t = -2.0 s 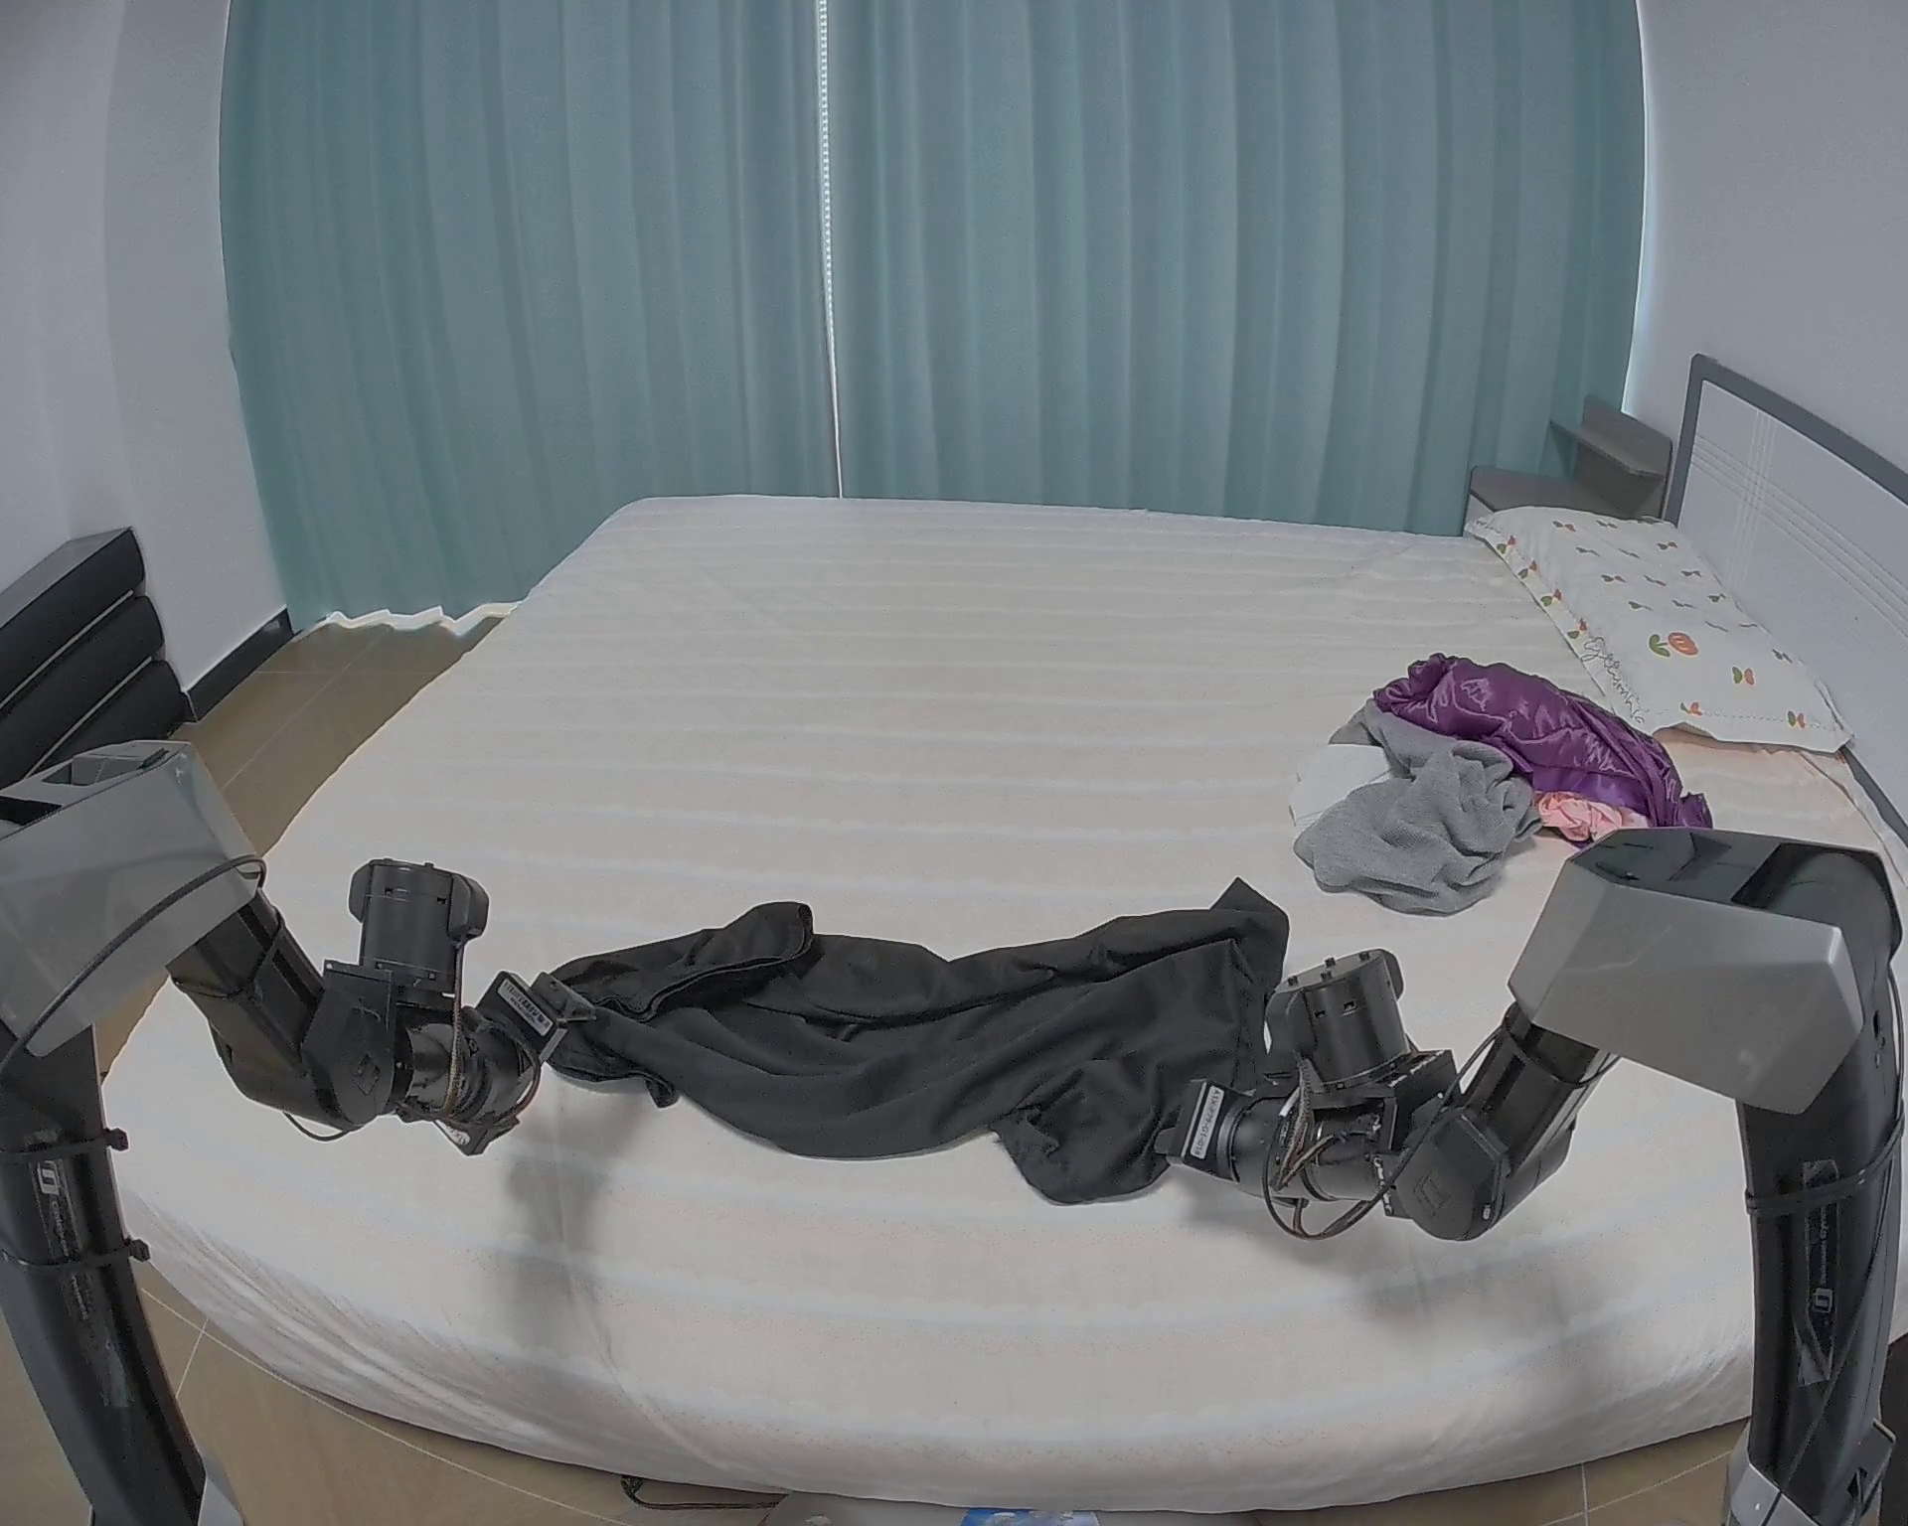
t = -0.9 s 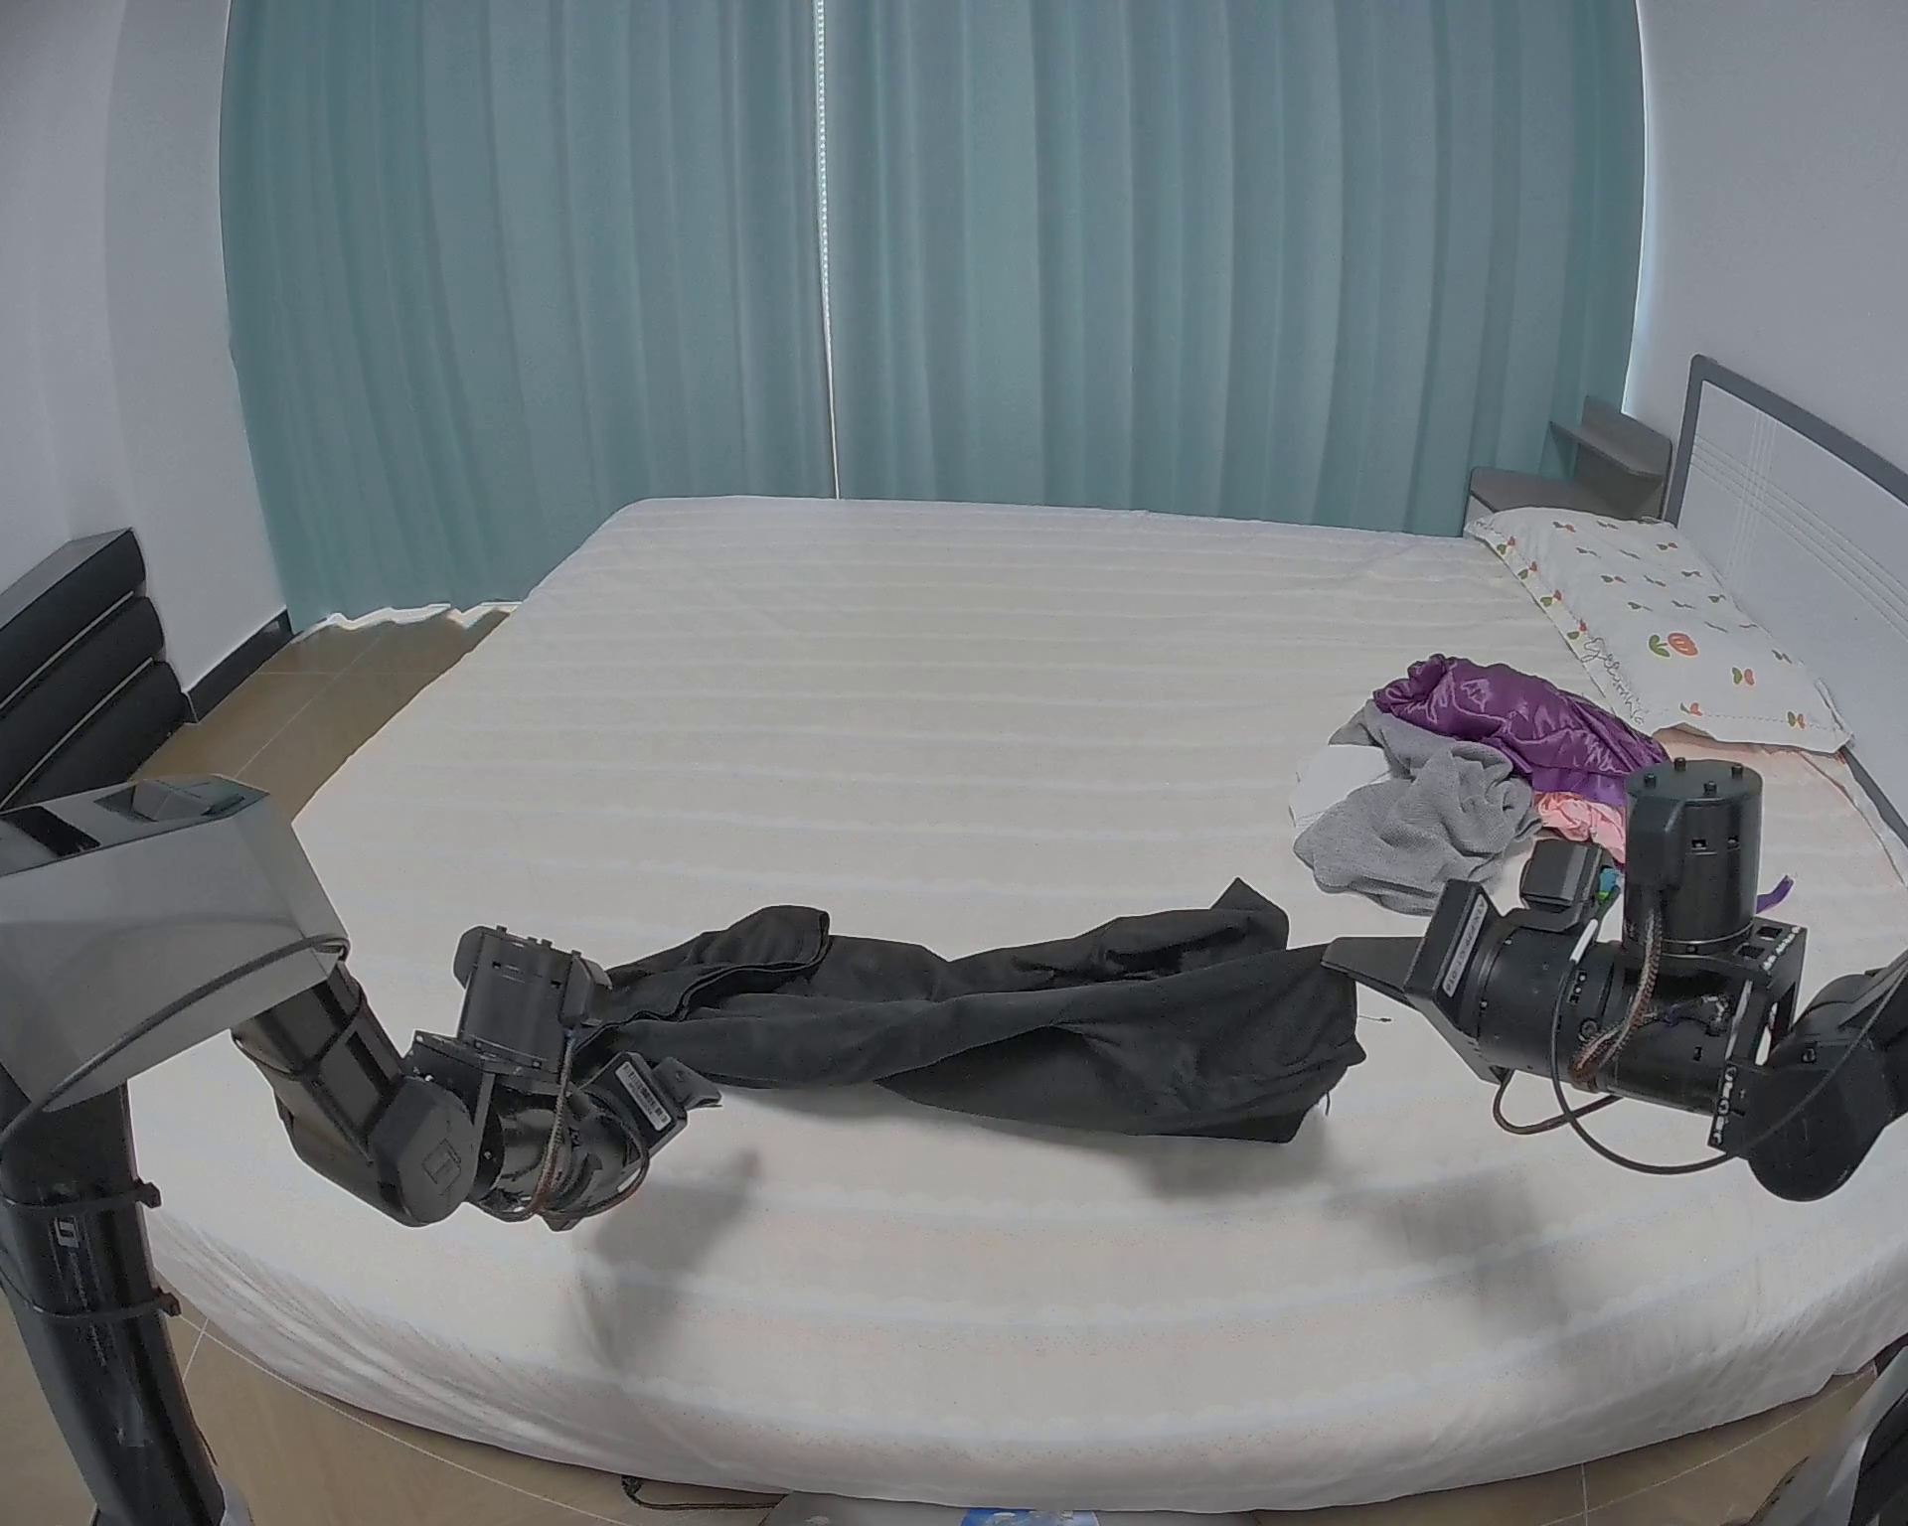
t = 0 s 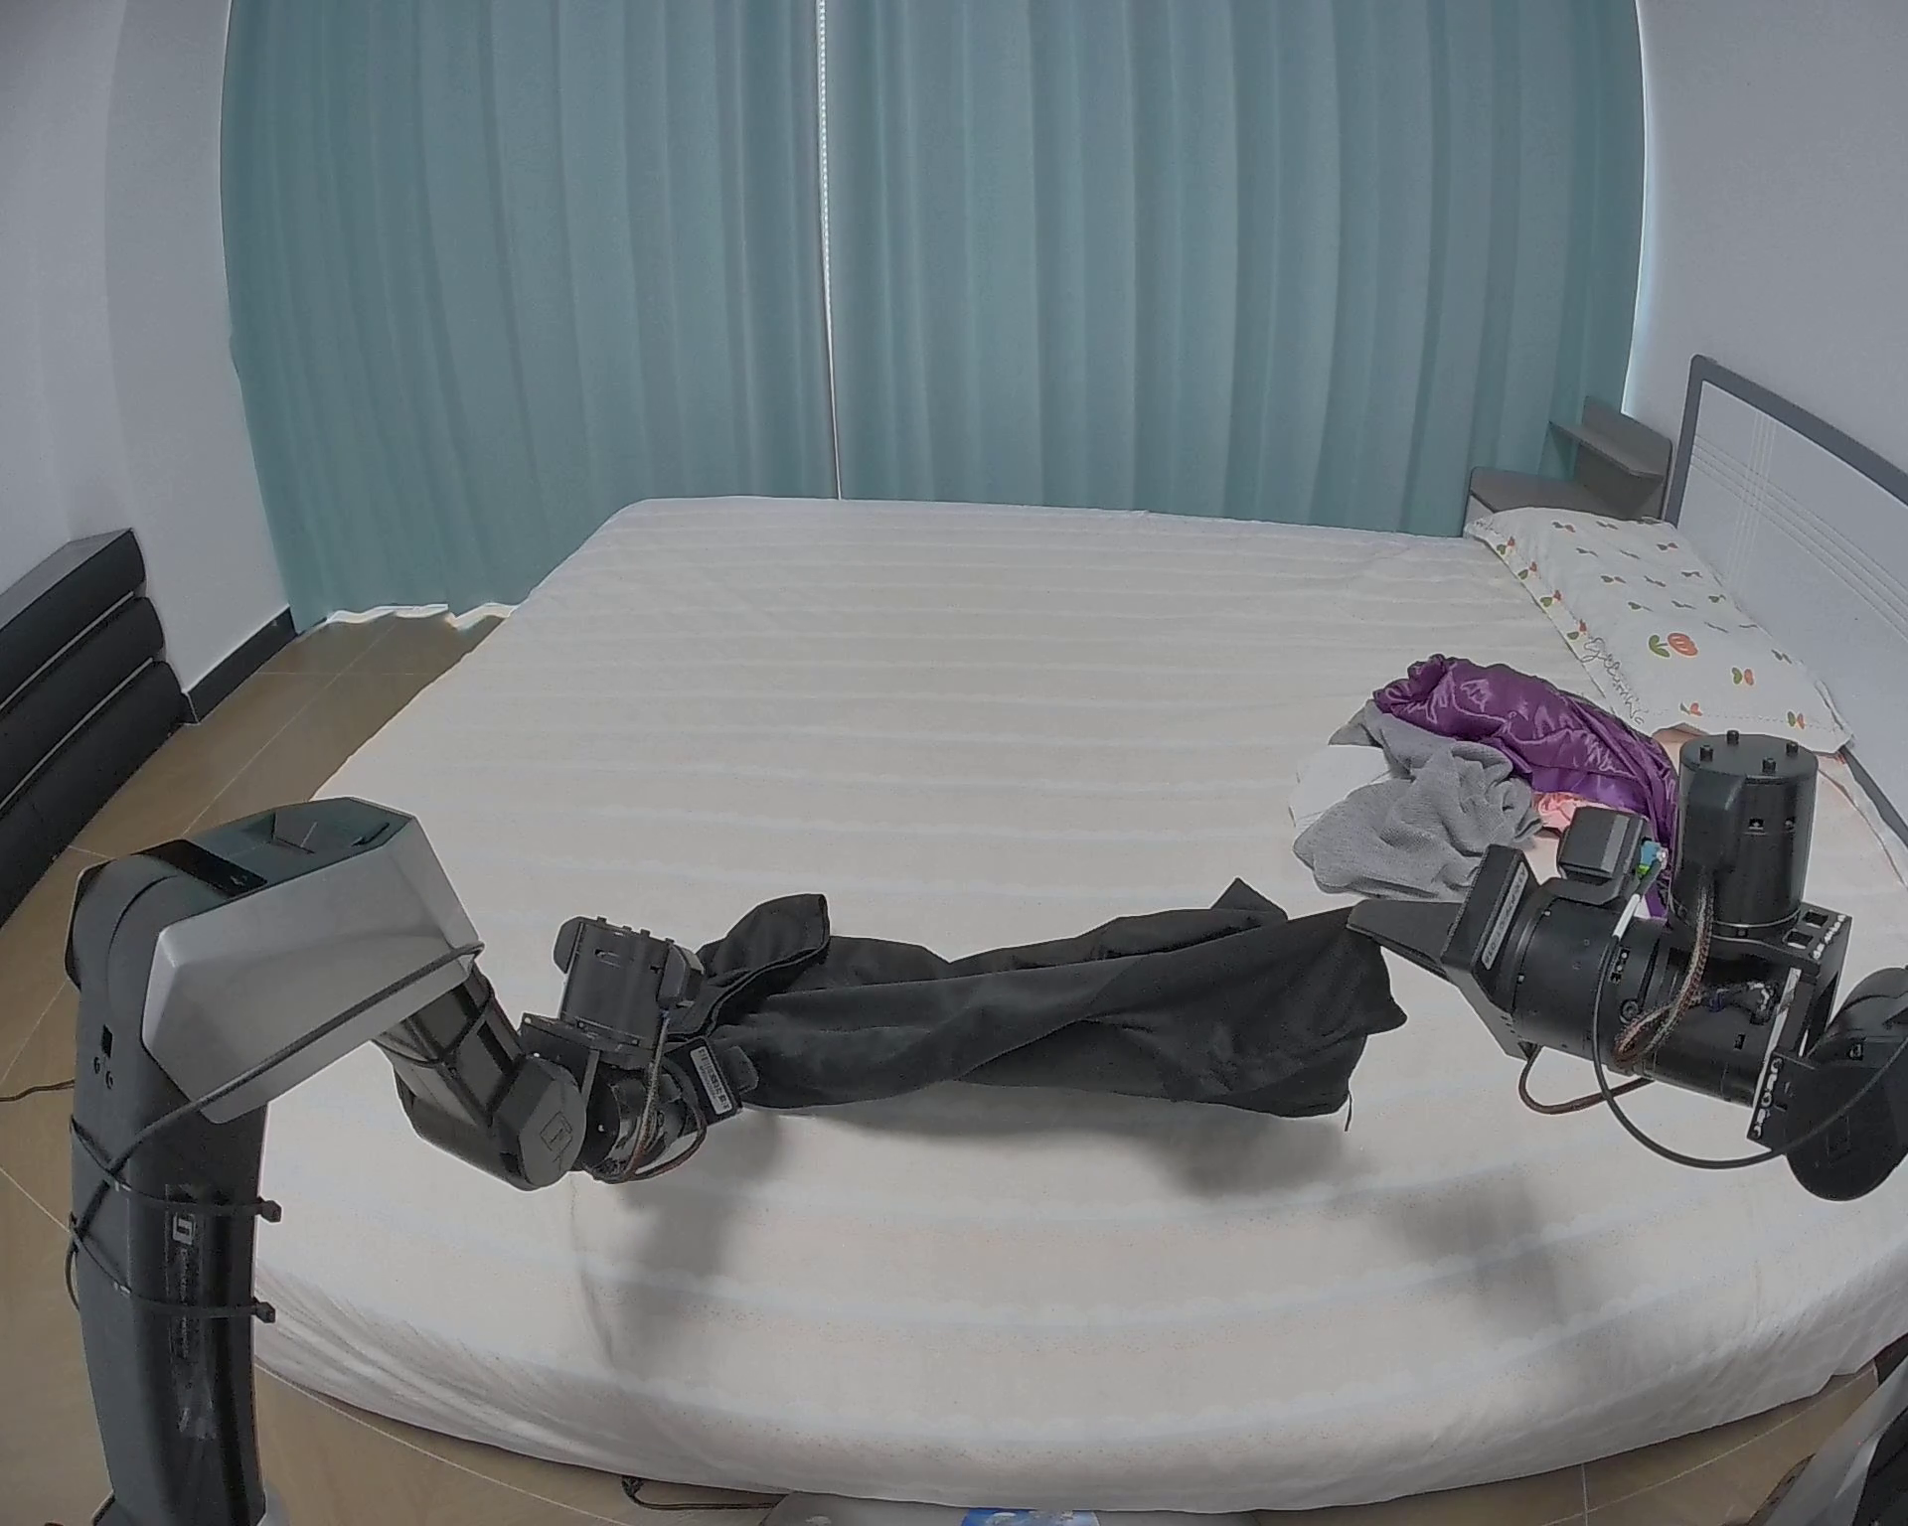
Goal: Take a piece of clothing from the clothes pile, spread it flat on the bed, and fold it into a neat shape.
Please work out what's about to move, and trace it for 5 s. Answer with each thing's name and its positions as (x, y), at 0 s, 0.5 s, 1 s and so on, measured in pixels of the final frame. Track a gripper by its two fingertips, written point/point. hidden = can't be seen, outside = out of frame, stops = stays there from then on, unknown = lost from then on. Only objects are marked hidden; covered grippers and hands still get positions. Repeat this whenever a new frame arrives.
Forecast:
black T-shirt: (1026, 1010) (1020, 1022) (1007, 1019) (988, 1031) (962, 1096) (943, 1149) (942, 1159) (943, 1160) (949, 1163) (967, 1168) (978, 1171)
robot's left gripper: (629, 1120)/(744, 1071) (650, 1101)/(656, 1099) (557, 1077)/(563, 1074) (426, 1060)/(432, 1056) (395, 1130)/(401, 1126) (408, 1238)/(414, 1236) (382, 1273)/(496, 1232) (408, 1212)/(507, 1140) (429, 1203)/(520, 1119) (459, 1163)/(549, 1073) (633, 1088)/(739, 1011)
robot's right gripper: (1359, 918)/(1364, 923) (1353, 923)/(1357, 928) (1364, 904)/(1368, 909) (1388, 943)/(1392, 948) (1400, 1168)/(1404, 1171) (1360, 1330)/(1366, 1331) (1280, 1264)/(1382, 1294) (1269, 1158)/(1357, 1224) (1278, 1116)/(1353, 1198) stops

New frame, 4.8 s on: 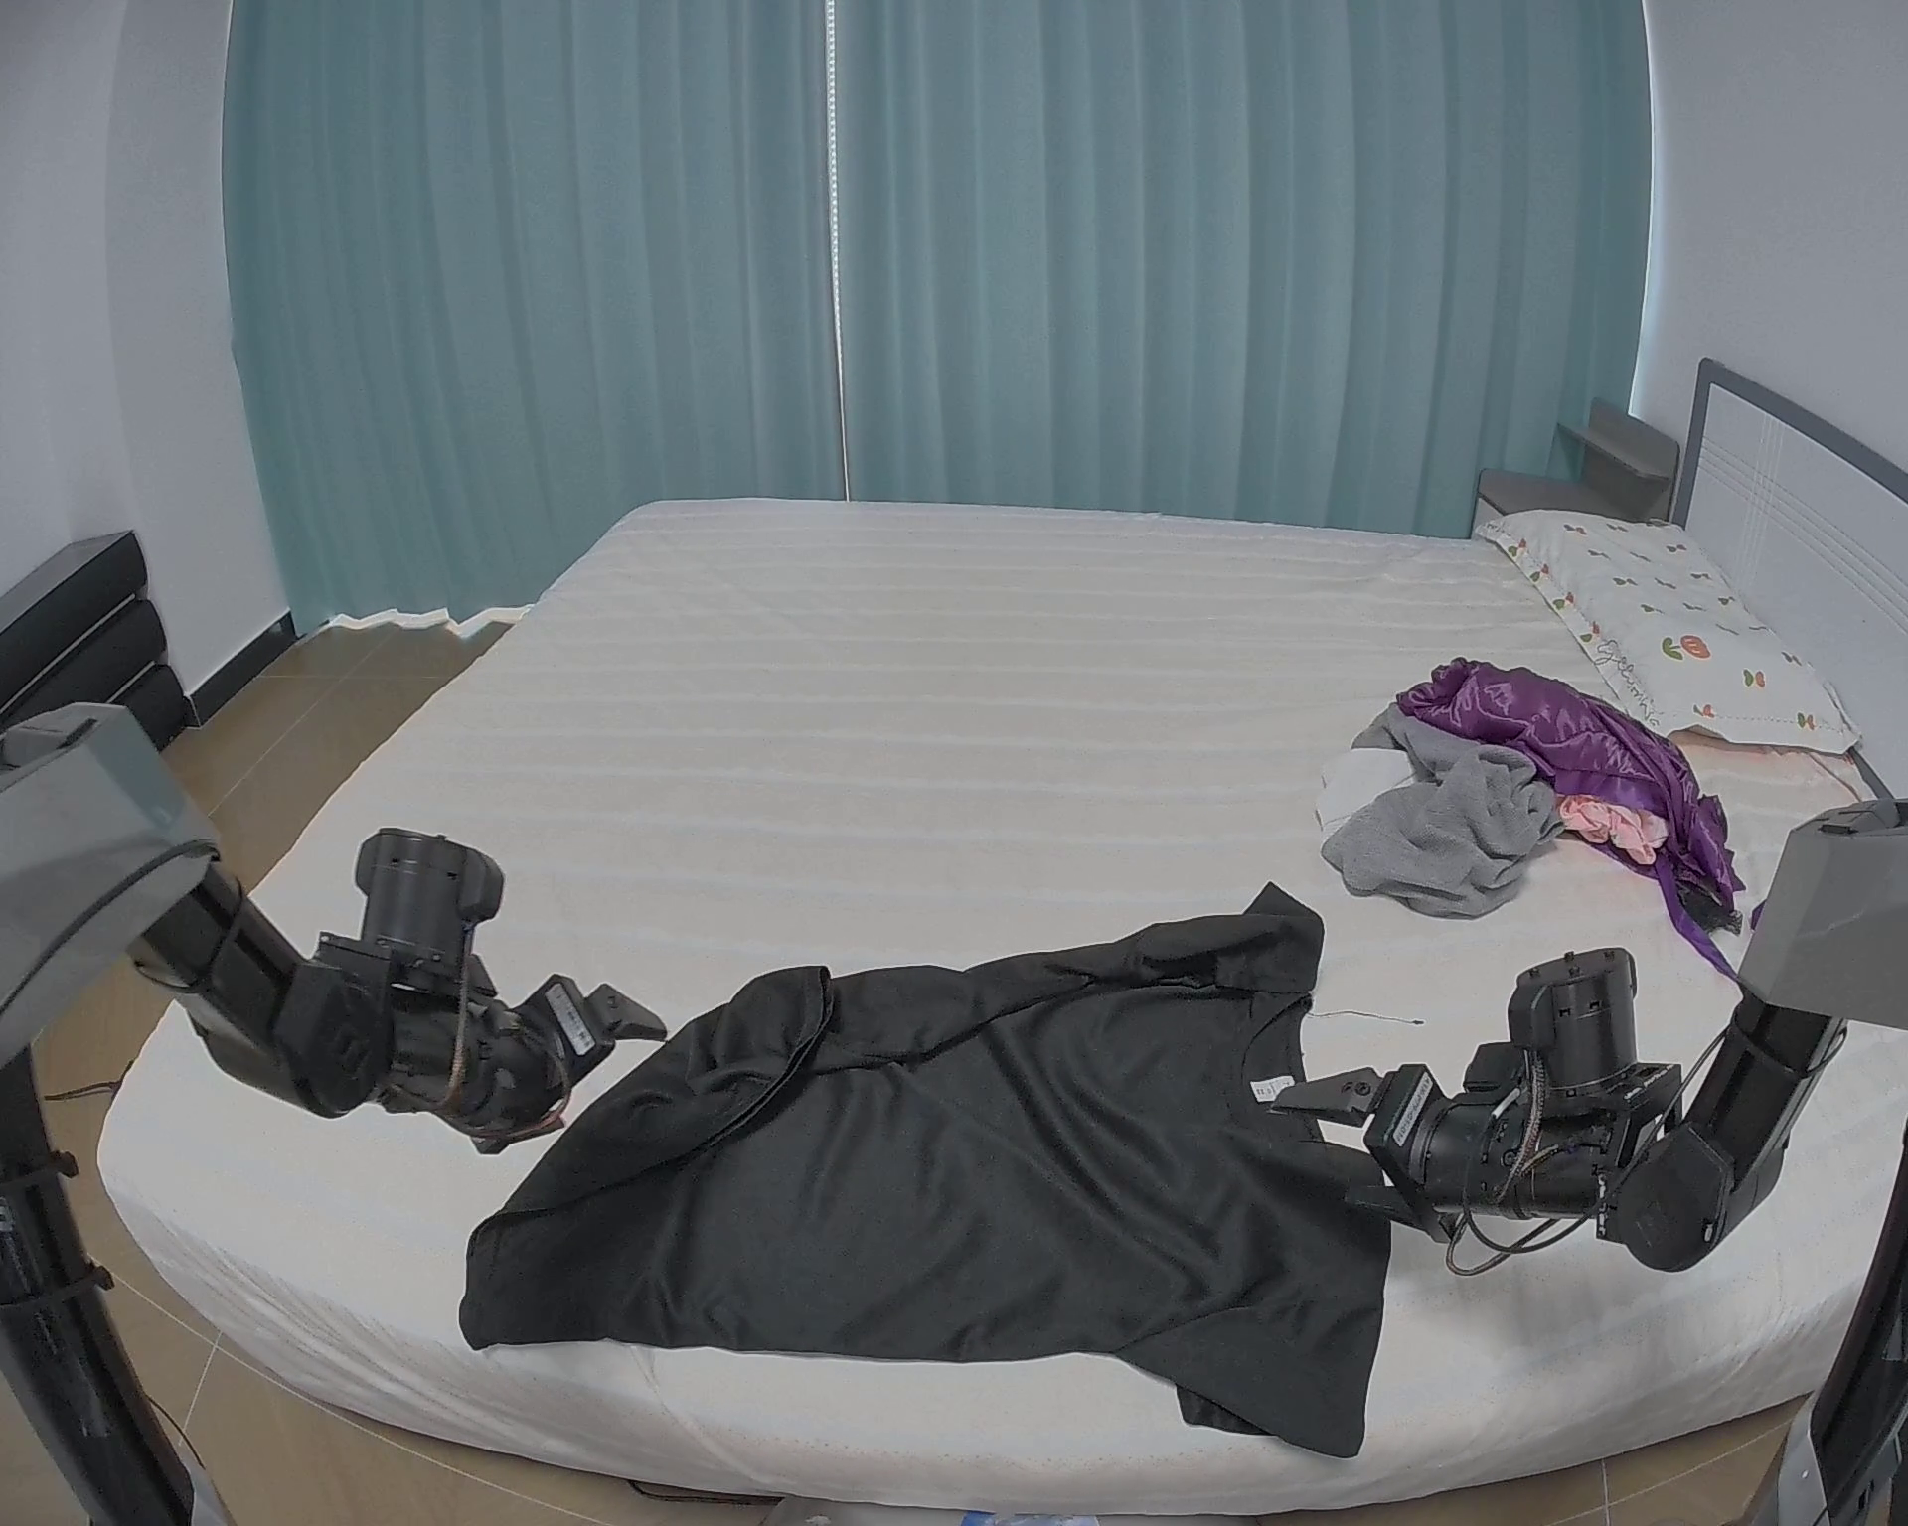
black T-shirt: (978, 1171) (978, 1171) (976, 1170) (972, 1168) (942, 1150) (942, 1148) (942, 1148) (942, 1148) (944, 1135) stops
robot's left gripper: (558, 1115)/(657, 1030) (703, 1072)/(823, 1021) (737, 1076)/(846, 1044) (697, 994)/(704, 992) (604, 900)/(609, 897) (593, 898)/(598, 895) (593, 913)/(599, 910) (592, 921)/(597, 918) (592, 920)/(598, 916) (599, 899)/(604, 895) (556, 950)/(639, 879)
robot's right gripper: (1283, 1103)/(1354, 1192) (1285, 1105)/(1355, 1194) (1285, 1106)/(1356, 1196) (1284, 1109)/(1355, 1198) (1269, 1083)/(1339, 1172) (1245, 965)/(1314, 1057) (1216, 912)/(1292, 992) (1216, 902)/(1288, 961) (1245, 881)/(1251, 886) (1264, 818)/(1276, 830) (1234, 829)/(1305, 900)

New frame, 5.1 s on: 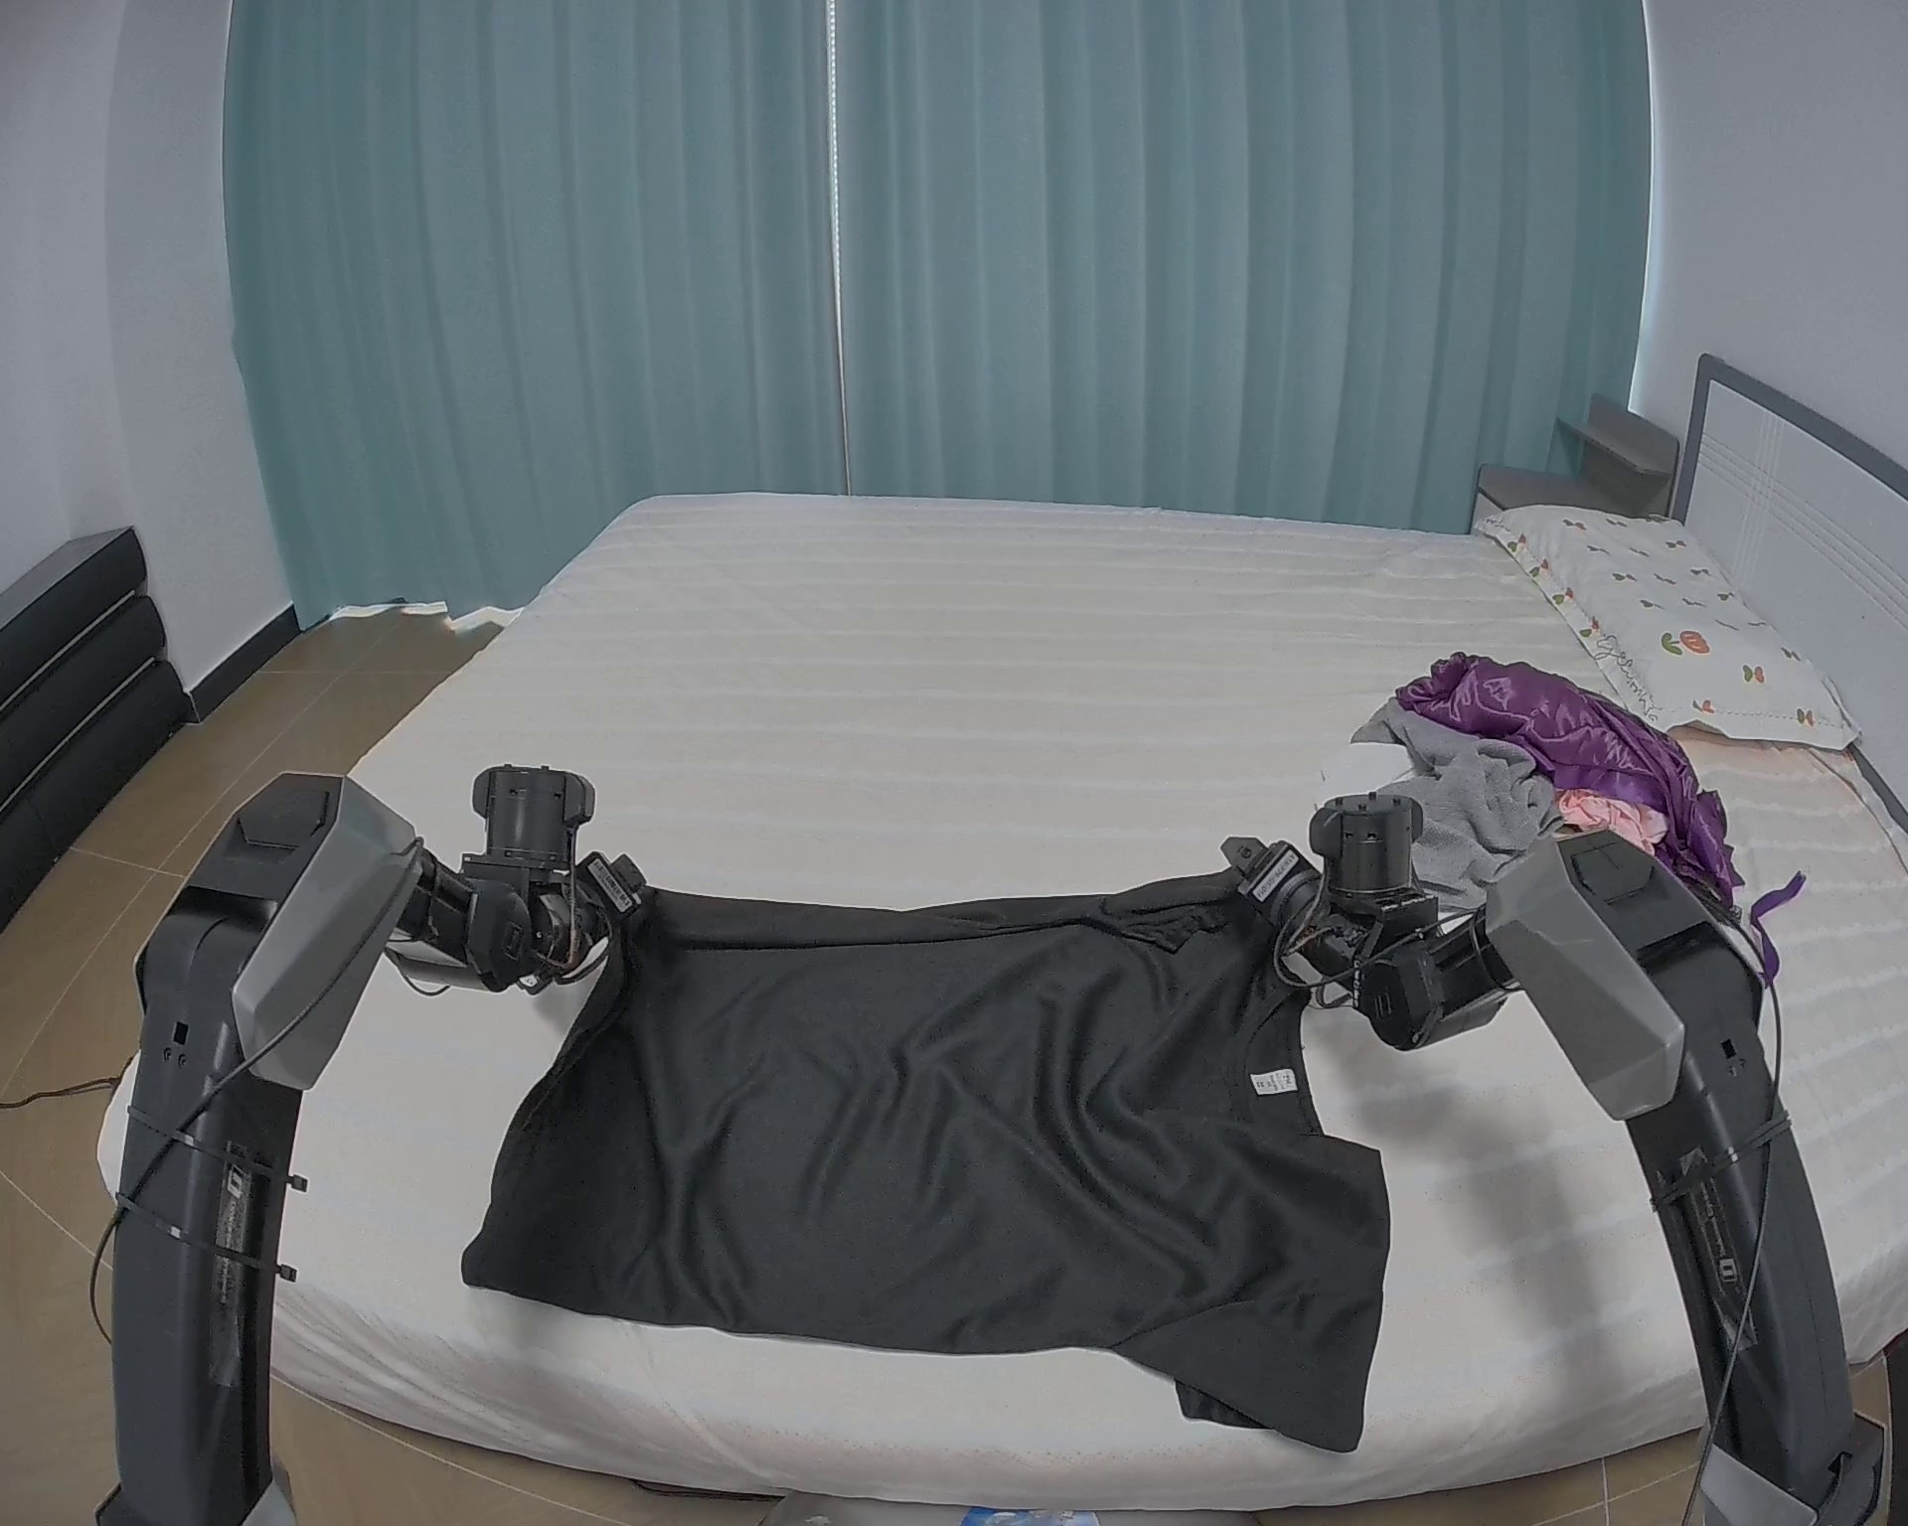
black T-shirt: (942, 1133) (966, 1107) (989, 1080) (987, 1068) (969, 1064) (942, 1064) (939, 1064) (936, 1060) (936, 1043) stops
robot's left gripper: (548, 952)/(632, 880) (485, 1019)/(564, 934) (454, 1179)/(525, 1082) (456, 1202)/(527, 1105) (477, 1204)/(548, 1104) (474, 1207)/(548, 1109) stops
robot's right gripper: (1236, 850)/(1308, 921) (1269, 928)/(1341, 1010) (1318, 1066)/(1384, 1160) (1331, 1122)/(1404, 1205) (1333, 1108)/(1406, 1193) (1331, 1143)/(1413, 1217) (1307, 1179)/(1365, 1215) (1338, 1081)/(1342, 1085) (1298, 1021)/(1332, 1046) (1289, 1050)/(1372, 1111) (1251, 1181)/(1342, 1226)

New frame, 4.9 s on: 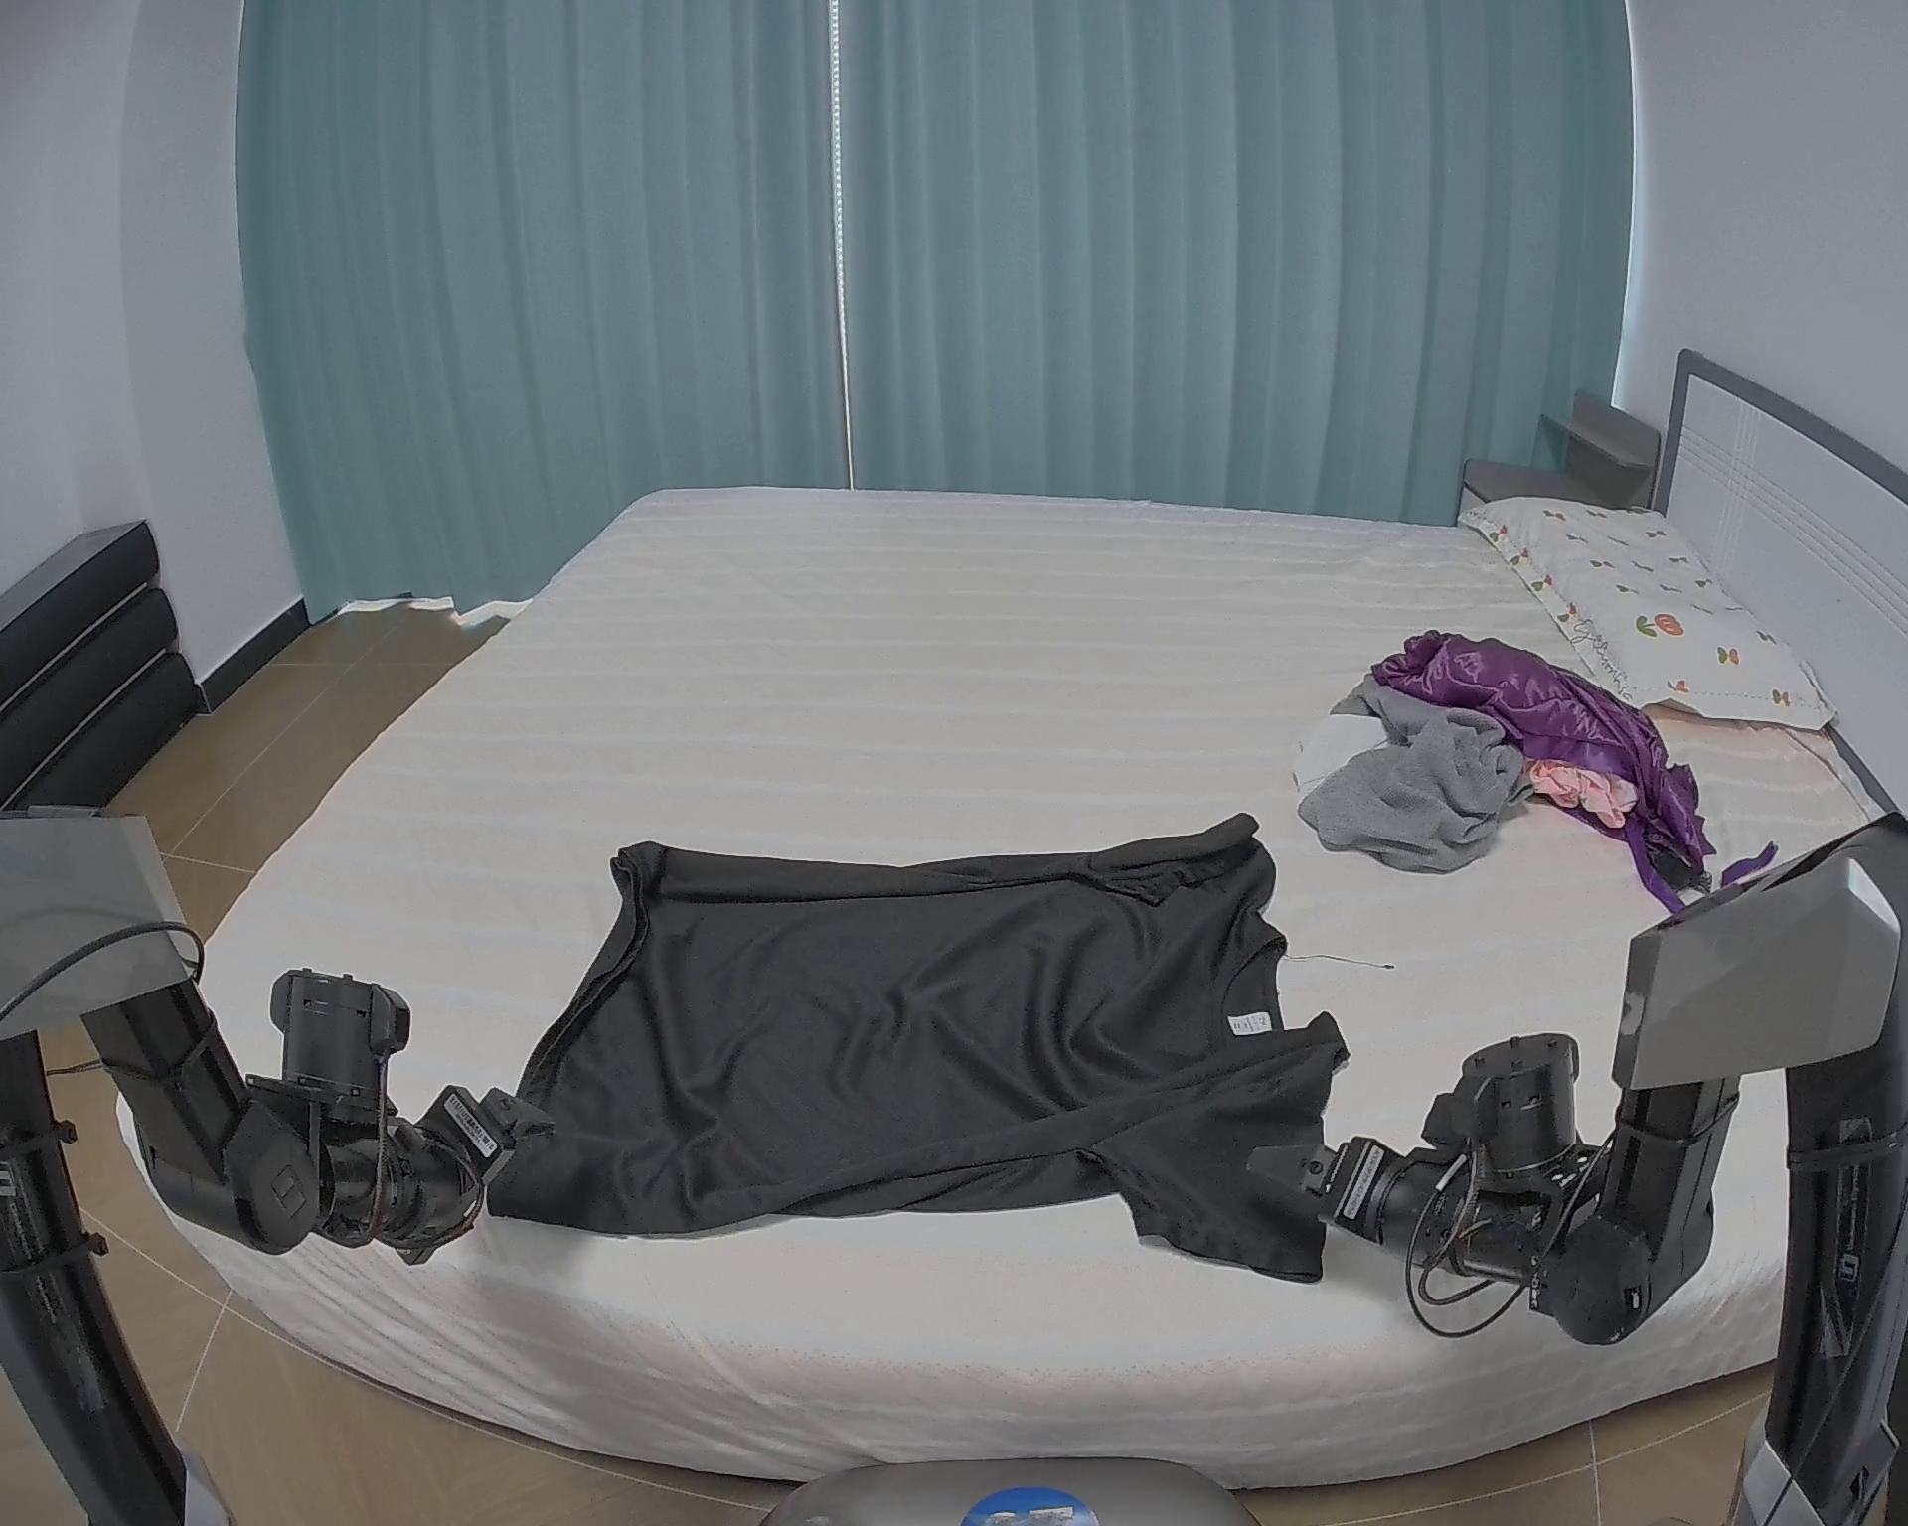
robot's left gripper: (467, 1217)/(544, 1123) (467, 1215)/(543, 1121) (468, 1222)/(545, 1129) (460, 1233)/(548, 1153) (495, 1198)/(582, 1136) (511, 1124)/(516, 1120) (503, 1030)/(507, 1025) (506, 1062)/(511, 1058) (481, 1143)/(487, 1138) (451, 1172)/(542, 1097) (501, 1131)/(593, 1059)
robot's right gripper: (1260, 1157)/(1349, 1206) (1234, 1195)/(1328, 1237) (1301, 1217)/(1305, 1220) (1364, 1160)/(1368, 1164) (1394, 1083)/(1397, 1088) (1395, 1056)/(1398, 1060) (1368, 1013)/(1371, 1017) (1358, 1019)/(1362, 1023) (1387, 1047)/(1390, 1051) stops

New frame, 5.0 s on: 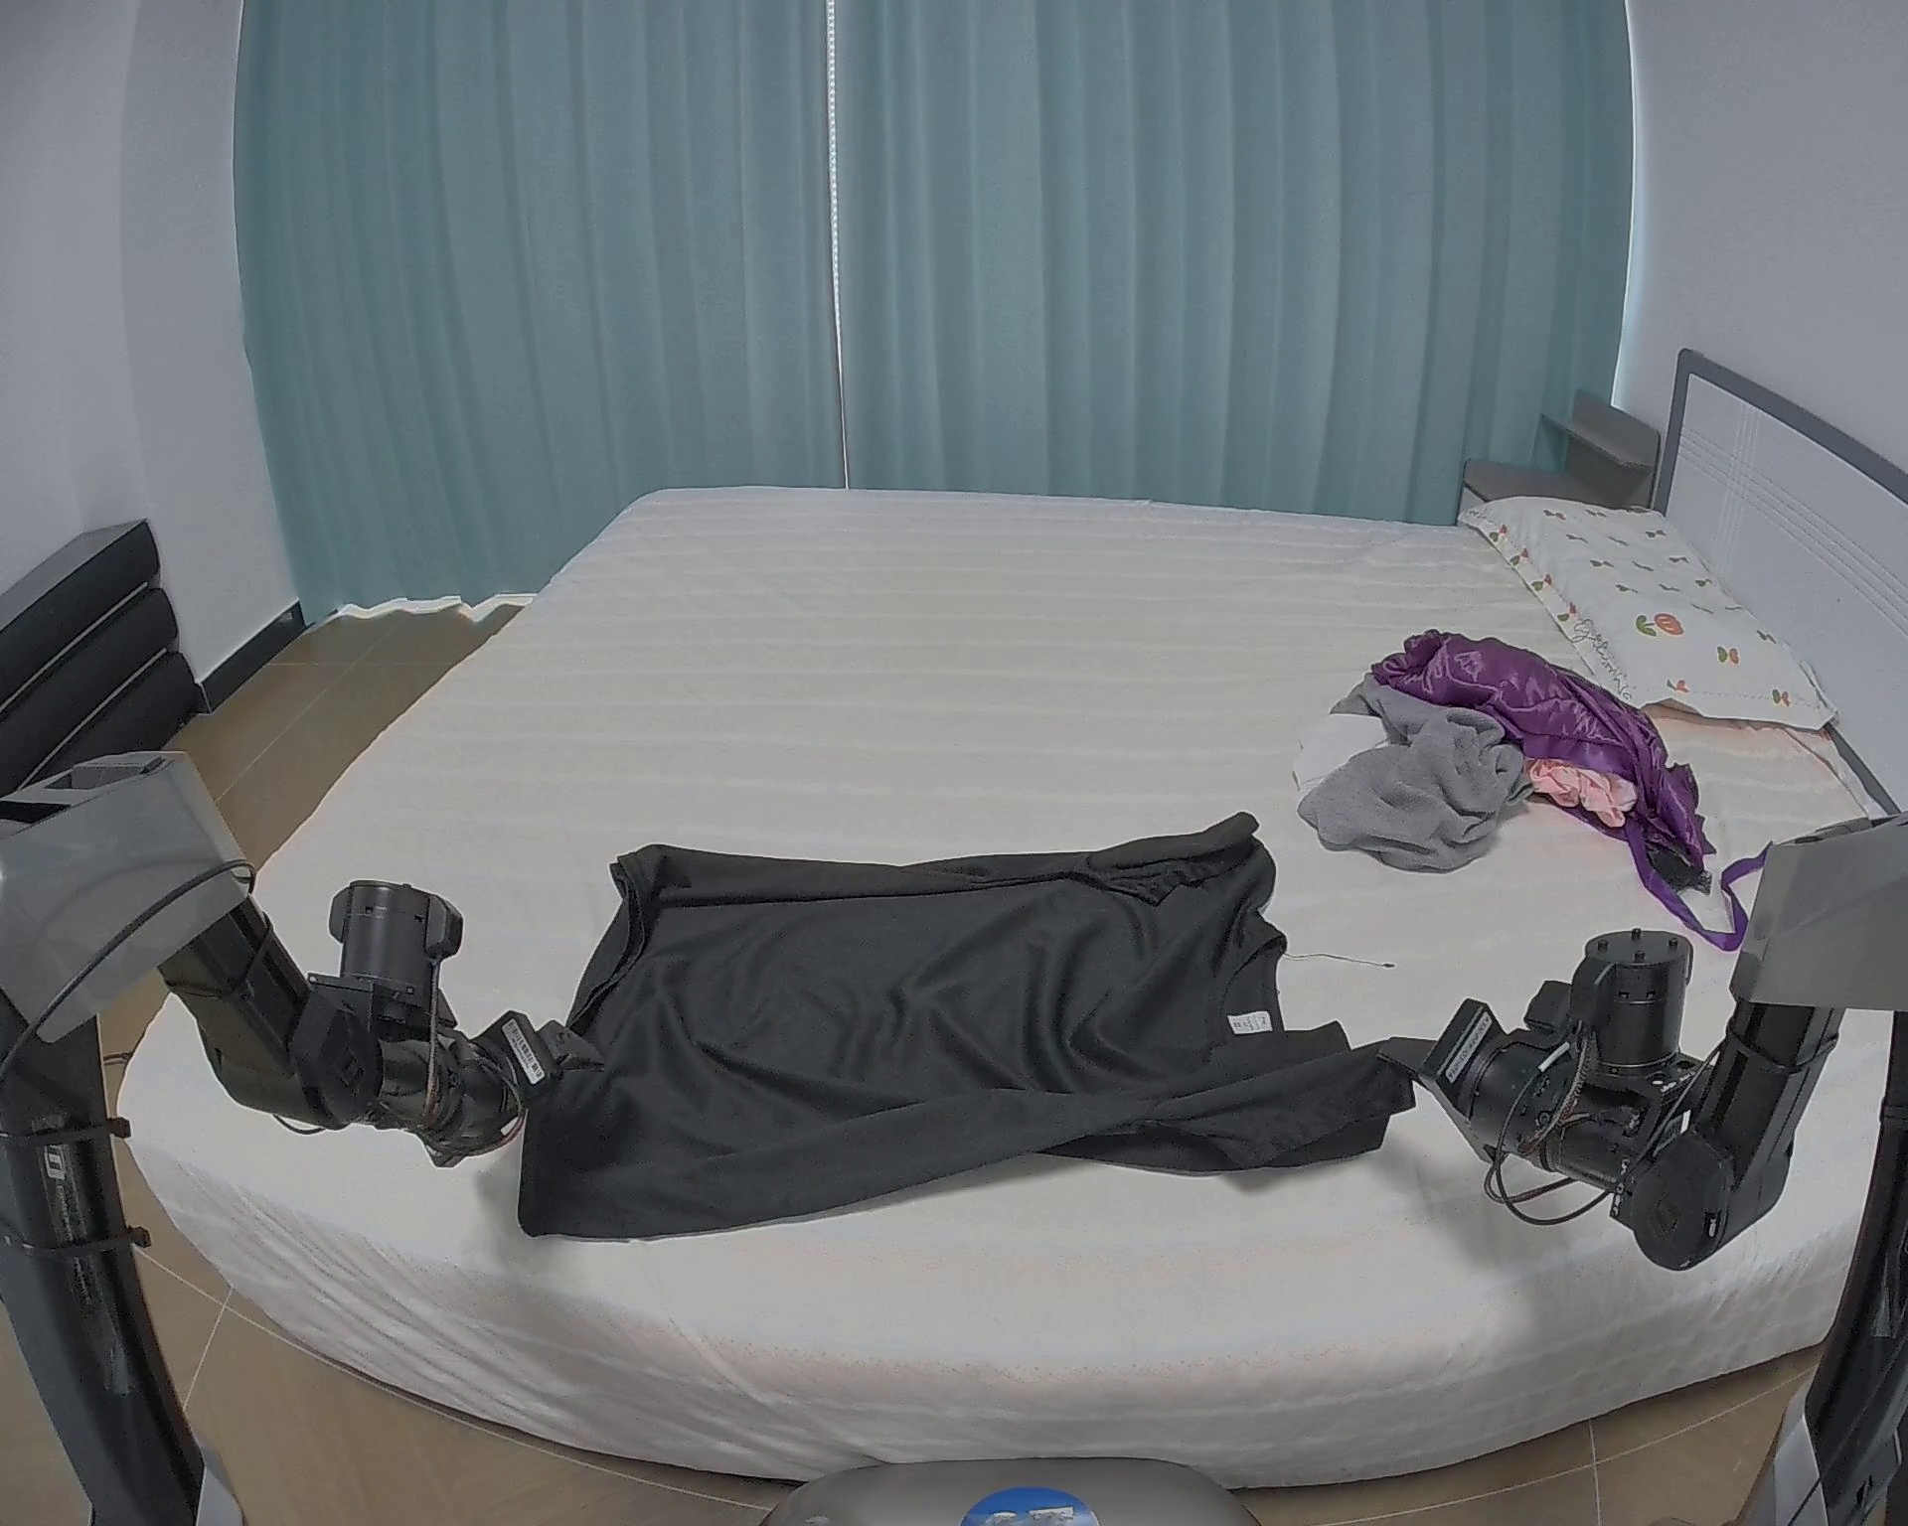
robot's left gripper: (501, 1131)/(593, 1059) (523, 1113)/(585, 1077) (529, 1037)/(534, 1033) (533, 1019)/(538, 1015) (526, 1023)/(568, 990) (505, 1110)/(590, 1034) (507, 1141)/(592, 1058) (542, 1126)/(581, 1092) (517, 1120)/(522, 1115) (503, 1075)/(508, 1070) (444, 1073)/(450, 1068)

